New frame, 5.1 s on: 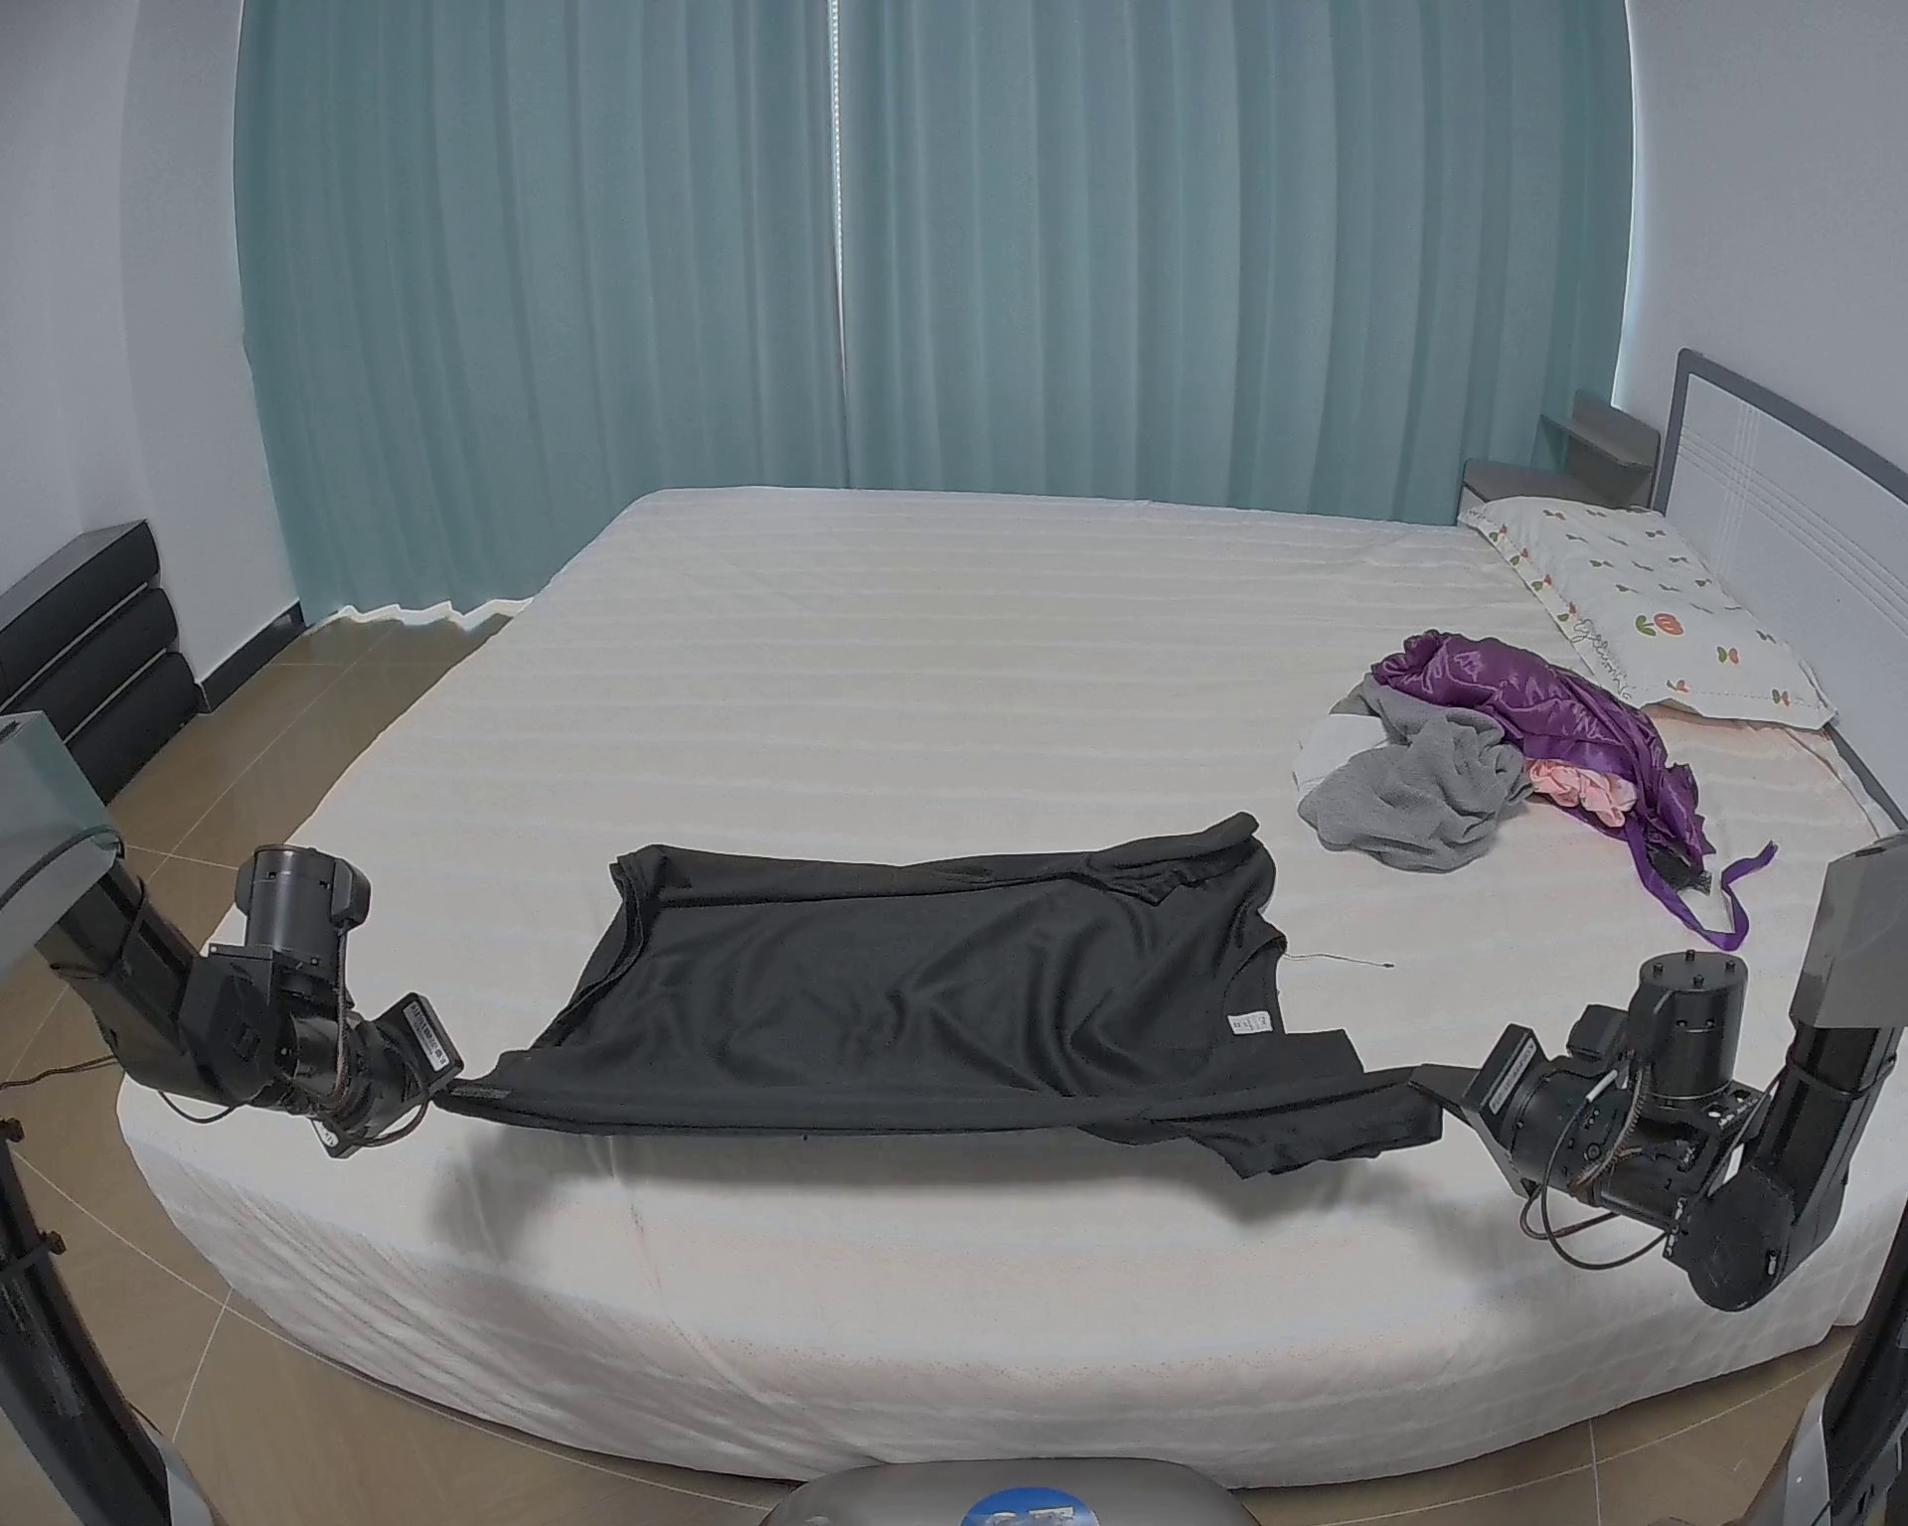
black T-shirt: (948, 1007) (951, 1049) (953, 1091) (954, 1103) (954, 1106) (954, 1110) (956, 1118) (957, 1124) (957, 1124) (964, 1125) (982, 1138)
robot's left gripper: (432, 1086)/(437, 1082) (416, 1185)/(423, 1181) (424, 1231)/(430, 1229) (439, 1255)/(445, 1253) (441, 1257)/(447, 1254) (441, 1258)/(447, 1256) (439, 1280)/(446, 1278) (422, 1292)/(484, 1275) (427, 1288)/(533, 1232) (431, 1268)/(519, 1186) (427, 1263)/(514, 1178)
robot's right gripper: (1423, 1074)/(1426, 1078) (1434, 1214)/(1437, 1217) (1402, 1320)/(1407, 1321) (1323, 1255)/(1412, 1285) (1318, 1238)/(1383, 1260) (1371, 1275)/(1376, 1276) (1406, 1292)/(1411, 1293) (1386, 1314)/(1417, 1319) (1363, 1229)/(1437, 1287) (1380, 1188)/(1440, 1267) (1378, 1186)/(1437, 1265)

